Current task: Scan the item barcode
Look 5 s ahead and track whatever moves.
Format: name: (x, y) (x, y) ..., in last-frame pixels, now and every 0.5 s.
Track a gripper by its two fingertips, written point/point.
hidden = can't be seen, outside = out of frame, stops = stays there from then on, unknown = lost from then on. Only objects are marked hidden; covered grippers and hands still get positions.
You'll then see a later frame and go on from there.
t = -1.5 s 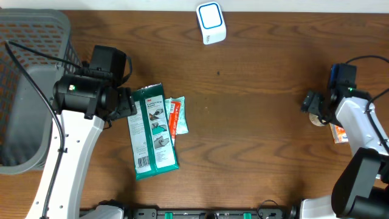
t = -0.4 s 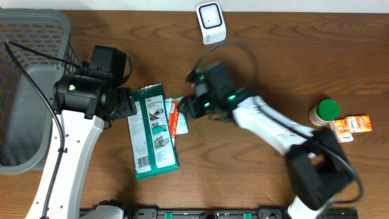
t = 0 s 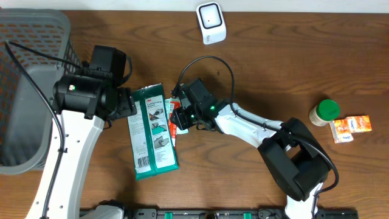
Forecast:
red stick sachet: (174, 122) (173, 123) (173, 125) (177, 122) hidden hidden (235, 116) (237, 114) stops
right gripper: (170, 118)/(179, 121) (170, 121)/(177, 122) (170, 123)/(175, 123) (180, 121)/(184, 120) (214, 115)/(218, 112) (221, 116)/(226, 113) (232, 119)/(237, 116) (237, 118)/(244, 114) stops

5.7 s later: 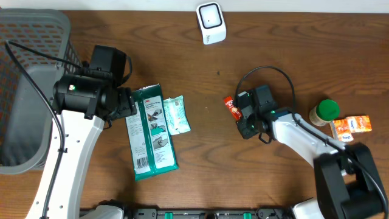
red stick sachet: (238, 116) (247, 75) (256, 34) (239, 17) (220, 11) (216, 24) (241, 35) (274, 46) (302, 70) (330, 93) (346, 106)
right gripper: (238, 122)/(243, 119) (248, 88)/(252, 85) (257, 53)/(261, 51) (238, 31)/(243, 30) (217, 18)/(222, 17) (213, 29)/(219, 26) (239, 38)/(244, 35) (270, 49)/(275, 47) (297, 72)/(302, 71) (324, 94)/(330, 96) (337, 99)/(346, 104)

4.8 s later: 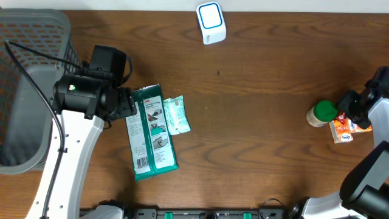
mint green wipes packet: (177, 115) (177, 115) (175, 115) (174, 116) (177, 115) (198, 109) (219, 104) hidden (244, 102) (230, 113) (221, 115)
right gripper: (340, 108)/(346, 110) (333, 86)/(346, 96) (275, 100)/(286, 104) (217, 113)/(226, 112) (175, 122)/(182, 117) (198, 116)/(204, 112) (221, 109)/(226, 106) (251, 101)/(255, 99) (240, 108)/(244, 105) (222, 122)/(226, 116) (205, 133)/(209, 122)

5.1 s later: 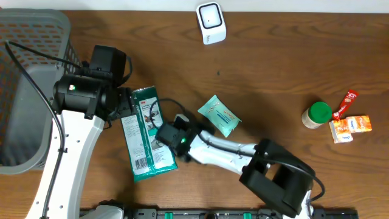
mint green wipes packet: (219, 116) hidden (219, 116) (219, 116) (219, 116) (219, 116) (217, 107) (233, 88) (239, 84) (230, 82) (226, 88)
right gripper: (201, 135)/(205, 123) (207, 122)/(217, 111) (205, 121)/(221, 109) (211, 125)/(226, 113) (215, 123)/(226, 114) (216, 123)/(223, 116) (216, 116)/(221, 112) (235, 96)/(238, 96) (243, 89)/(246, 92) (235, 87)/(238, 89) (233, 59)/(237, 62)

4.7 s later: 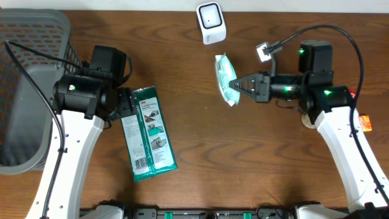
mint green wipes packet: (227, 80) (225, 93) (224, 99) (224, 99) (224, 99) (225, 96) (235, 77) (235, 76) (238, 51) (231, 16) (215, 9)
right gripper: (229, 84)/(232, 86) (236, 42)/(240, 46) (227, 53)/(235, 49) (212, 87)/(224, 77) (215, 103)/(229, 92) (221, 100)/(227, 95) (234, 87)/(238, 85) (233, 86)/(236, 83) (235, 60)/(238, 58) (226, 25)/(231, 22) (213, 17)/(218, 15)

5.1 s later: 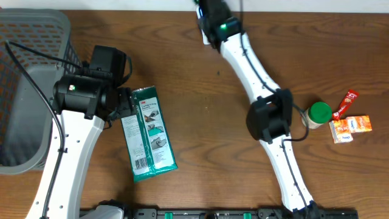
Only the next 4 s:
mint green wipes packet: (211, 9) (222, 16) (222, 16) (296, 15) (359, 39) (358, 100) (361, 108) stops
right gripper: (210, 17)/(215, 15) (218, 22)/(222, 19) (219, 23)/(224, 21) (294, 20)/(298, 18) (349, 49)/(353, 47) (354, 93)/(361, 100) (344, 90)/(357, 110) (265, 68)/(274, 66) (181, 108)/(185, 96)

